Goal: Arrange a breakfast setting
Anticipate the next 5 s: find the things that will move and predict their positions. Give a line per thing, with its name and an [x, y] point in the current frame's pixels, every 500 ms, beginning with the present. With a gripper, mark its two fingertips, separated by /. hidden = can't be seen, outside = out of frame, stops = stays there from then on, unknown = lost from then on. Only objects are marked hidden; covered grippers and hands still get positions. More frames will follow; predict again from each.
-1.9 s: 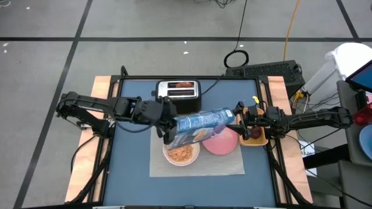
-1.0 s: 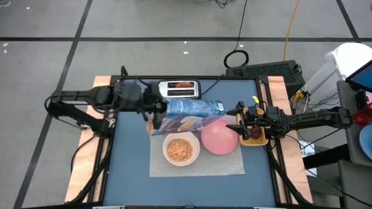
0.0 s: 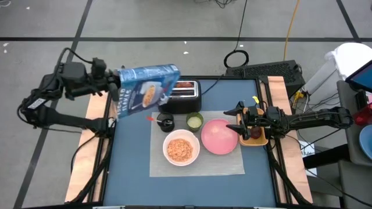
blue cereal box: [146, 91] [131, 95] [124, 105] [131, 107] [133, 104] [133, 101] stops
robot's left gripper: [132, 75]/[132, 75] [121, 79]/[121, 79] [119, 88]/[119, 88] [127, 92]/[127, 92] [129, 90]/[129, 90] [129, 88]/[129, 88] [127, 88]/[131, 89] [125, 87]/[133, 89] [125, 87]/[132, 89] [121, 85]/[128, 87] [120, 82]/[127, 83]

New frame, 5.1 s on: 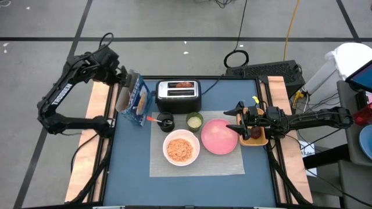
robot's left gripper: [119, 81]/[126, 83] [123, 70]/[129, 71] [134, 65]/[140, 68] [149, 70]/[154, 74] [173, 64]/[177, 71] [187, 72]/[190, 79] [183, 79]/[186, 86] [182, 81]/[184, 88] [182, 81]/[184, 88] stops

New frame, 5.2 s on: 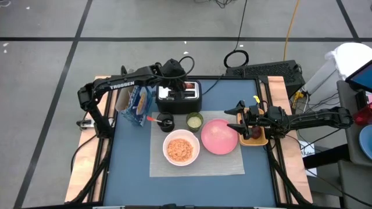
robot's right gripper: [227, 124]/[225, 112] [227, 124]/[225, 112] [227, 124]/[225, 112] [227, 124]/[225, 112] [227, 124]/[225, 112] [227, 124]/[225, 112] [226, 115]/[226, 105] [213, 107]/[217, 95] [198, 94]/[202, 81] [191, 88]/[194, 75] [191, 86]/[193, 74]

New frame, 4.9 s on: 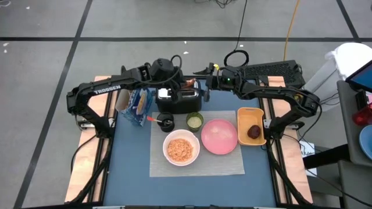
toasted bagel half: [187, 83] [187, 86] [188, 87] [191, 87] [195, 87] [199, 87] [217, 100] [221, 124] [220, 130] stops
robot's right gripper: [191, 86]/[193, 74] [191, 90]/[192, 78] [191, 89]/[191, 82] [191, 88]/[191, 84] [191, 88]/[191, 84] [202, 89]/[202, 86] [219, 103]/[218, 101] [223, 125]/[223, 123] [219, 131]/[218, 128] [219, 133]/[219, 131] [219, 131]/[218, 127]

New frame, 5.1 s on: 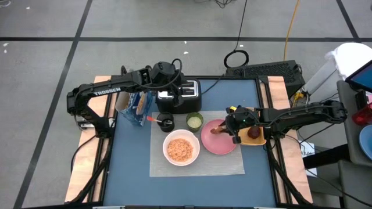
toasted bagel half: [219, 129] [219, 131] [218, 135] stops
robot's right gripper: [219, 132]/[218, 127] [219, 134]/[218, 126] [221, 137]/[219, 130] [222, 134]/[220, 126] [225, 127]/[225, 120] [239, 125]/[239, 118] [248, 131]/[248, 124] [248, 133]/[248, 123] [250, 135]/[248, 122] [256, 137]/[253, 124] [254, 139]/[251, 126]

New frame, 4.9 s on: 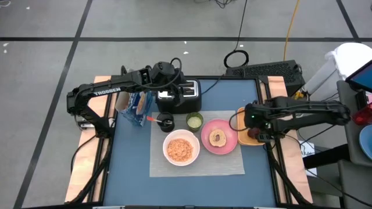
robot's right gripper: [254, 138]/[251, 126] [254, 136]/[251, 123] [253, 135]/[251, 122] [253, 135]/[251, 122] [253, 135]/[251, 123] [260, 133]/[262, 120] [256, 134]/[265, 124] [251, 133]/[264, 128] [250, 133]/[262, 131] [248, 133]/[260, 133] [247, 133]/[259, 136]

